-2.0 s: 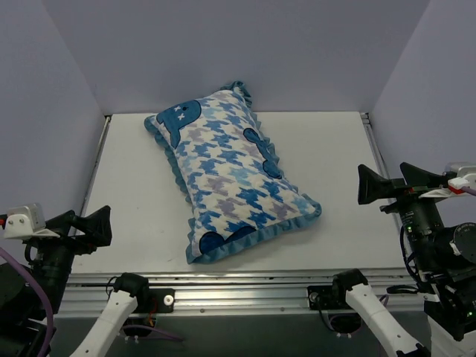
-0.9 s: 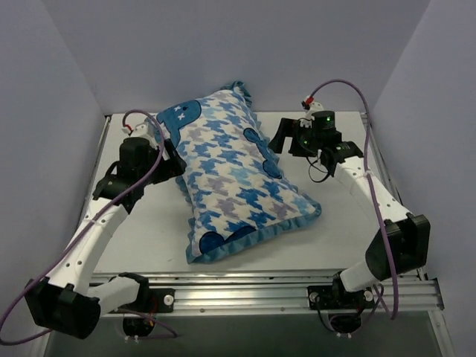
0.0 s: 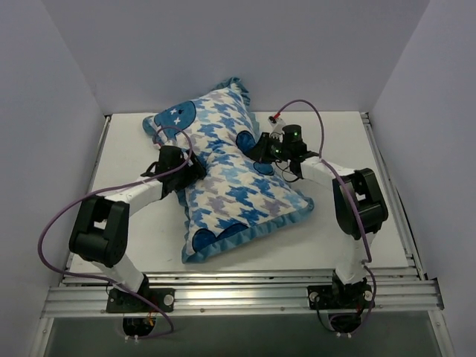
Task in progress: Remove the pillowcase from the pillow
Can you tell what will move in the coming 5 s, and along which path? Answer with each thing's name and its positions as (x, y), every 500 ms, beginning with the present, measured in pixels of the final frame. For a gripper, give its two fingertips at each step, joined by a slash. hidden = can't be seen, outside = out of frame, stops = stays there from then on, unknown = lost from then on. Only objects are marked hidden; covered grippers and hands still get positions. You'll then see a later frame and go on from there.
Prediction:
blue and white ruffled pillowcase: (227, 171) (263, 158) (240, 168) (229, 202) (229, 202) (219, 200) (193, 196) stops
robot's left gripper: (191, 183)/(208, 173) (223, 175)/(241, 167) (211, 213)/(228, 202) (161, 201)/(179, 189) (196, 169)/(220, 165) (186, 185)/(207, 177) (182, 165)/(207, 163) (216, 165)/(241, 168) (213, 176)/(237, 177) (211, 181)/(235, 180) (209, 185)/(231, 180)
robot's right gripper: (244, 157)/(246, 157) (260, 133)/(262, 132) (233, 180)/(236, 179) (198, 189)/(221, 177) (274, 182)/(304, 185) (263, 199)/(288, 202) (244, 168)/(270, 169) (258, 175)/(282, 177) (254, 164)/(279, 167) (251, 176)/(274, 179) (285, 187)/(297, 192)

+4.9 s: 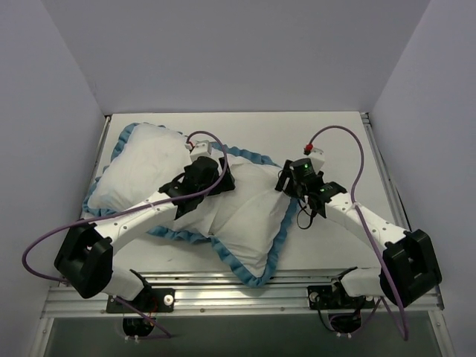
blue and white ruffled pillowcase: (192, 199) (191, 199) (184, 200) (184, 201) (184, 201) (184, 202) (184, 203) (182, 205) (184, 204) (198, 187) (199, 186)
white pillow: hidden hidden hidden hidden hidden hidden (184, 200) (181, 201) (184, 197) (197, 182) (198, 182)
robot's left gripper: (209, 185)/(232, 180) (209, 184)/(232, 181) (234, 159)/(258, 170) (238, 171)/(261, 181) (237, 178)/(260, 187) (250, 189)/(250, 189) (247, 191)/(247, 191) (231, 194)/(231, 194) (236, 178)/(236, 178) (252, 149)/(258, 150) (238, 136)/(261, 147)
robot's right gripper: (280, 183)/(299, 189) (277, 190)/(278, 191) (262, 187)/(263, 187) (260, 189)/(261, 189) (260, 190)/(261, 190) (260, 192)/(261, 192) (268, 186)/(270, 186) (274, 184)/(275, 185) (276, 188)/(278, 188) (280, 171)/(295, 174) (277, 175)/(295, 178)

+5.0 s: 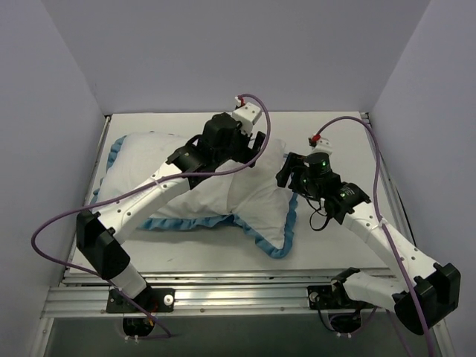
blue and white ruffled pillowcase: (199, 186) (199, 186) (198, 185) (198, 186) (202, 187) (205, 187) (206, 191) (206, 191) (206, 190) (230, 181) (229, 177)
white pillow: (198, 182) (198, 182) (197, 182) (197, 181) (200, 180) (202, 178) (204, 182) (205, 184) (205, 183) (229, 171) (228, 167)
robot's left gripper: (238, 138)/(260, 150) (244, 164)/(256, 175) (252, 170)/(252, 170) (252, 170)/(252, 170) (247, 162)/(247, 162) (234, 148)/(234, 148) (243, 147)/(243, 147) (194, 152)/(219, 149) (179, 190)/(201, 184) (198, 161)/(219, 155) (195, 207)/(212, 198)
robot's right gripper: (278, 176)/(296, 179) (267, 185)/(289, 189) (258, 182)/(280, 186) (261, 185)/(276, 189) (286, 204)/(288, 205) (288, 212)/(290, 212) (283, 207)/(291, 210) (276, 178)/(300, 180) (262, 198)/(264, 197) (269, 200)/(271, 200) (263, 196)/(265, 196)

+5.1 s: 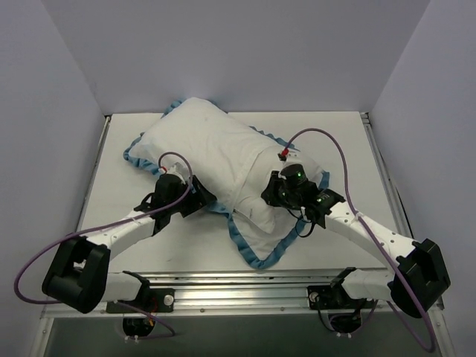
blue and white ruffled pillowcase: (228, 176) (228, 174) (232, 176) (227, 174) (227, 174) (251, 164) (270, 167) stops
white pillow: (228, 167) (230, 164) (248, 167) (248, 184) (249, 187) (245, 184) (253, 181) (253, 182) (253, 182) (251, 179) (247, 179)
robot's left gripper: (201, 206)/(215, 198) (210, 190)/(210, 190) (188, 172)/(188, 172) (173, 183)/(185, 173) (182, 185)/(202, 175) (205, 149)/(225, 143) (205, 153)/(229, 161) (224, 199)/(245, 215) (232, 207)/(232, 207) (230, 205)/(230, 205) (215, 195)/(215, 195)
robot's right gripper: (262, 196)/(265, 196) (265, 187)/(268, 187) (291, 181)/(294, 181) (281, 199)/(301, 189) (280, 175)/(307, 174) (232, 209)/(255, 203) (268, 172)/(293, 174) (271, 184)/(295, 186) (255, 212)/(278, 208) (248, 215)/(268, 210) (271, 192)/(272, 192)

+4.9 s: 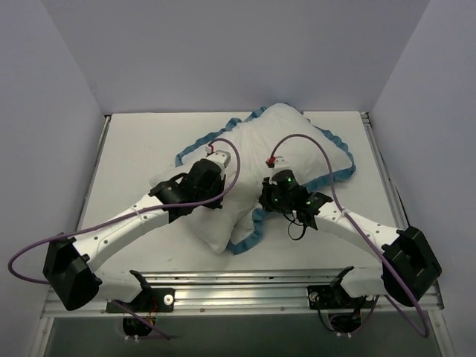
blue and white ruffled pillowcase: (271, 164) (266, 172) (263, 174) (260, 181) (259, 181) (261, 182) (268, 176) (282, 165) (282, 171) (271, 181) (263, 182)
white pillow: (250, 176) (235, 187) (232, 200) (235, 206) (234, 207) (234, 209) (230, 206) (226, 197) (221, 202) (217, 204) (216, 205)
robot's left gripper: (221, 198)/(221, 198) (196, 200)/(196, 200) (187, 215)/(210, 219) (203, 167)/(226, 167) (218, 180)/(218, 180) (220, 178)/(220, 178) (218, 175)/(218, 175) (204, 170)/(204, 170) (204, 175)/(204, 175) (219, 165)/(241, 180) (244, 195)/(261, 217)
robot's right gripper: (260, 200)/(262, 200) (304, 171)/(306, 172) (300, 170)/(317, 178) (293, 169)/(317, 171) (267, 163)/(290, 159) (234, 164)/(254, 152) (264, 145)/(266, 145) (314, 134)/(315, 135) (303, 139)/(310, 142) (297, 153)/(321, 159) (295, 185)/(319, 191)

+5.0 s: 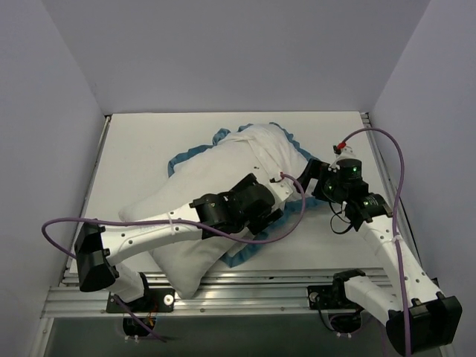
blue and white ruffled pillowcase: (263, 182) (263, 182) (262, 182) (268, 183) (268, 163) (318, 182) (339, 154) (344, 147) (321, 163) (319, 168) (321, 167)
white pillow: (216, 205) (216, 206) (215, 205) (210, 205) (204, 209) (195, 221) (177, 198) (172, 191) (186, 192) (199, 191) (202, 190)
robot's left gripper: (243, 193)/(260, 215) (244, 204)/(259, 224) (248, 205)/(248, 205) (243, 199)/(243, 199) (224, 188)/(224, 188) (199, 198)/(199, 198) (172, 178)/(172, 178) (171, 157)/(171, 157) (187, 152)/(208, 154) (156, 138)/(186, 137) (91, 169)/(125, 165)
robot's right gripper: (295, 182)/(319, 189) (293, 192)/(317, 198) (279, 205)/(300, 207) (259, 211)/(278, 210) (287, 165)/(290, 166) (355, 143)/(357, 145) (382, 118)/(385, 121) (366, 94)/(369, 96) (298, 159)/(308, 162) (296, 123)/(321, 130) (355, 122)/(391, 133)

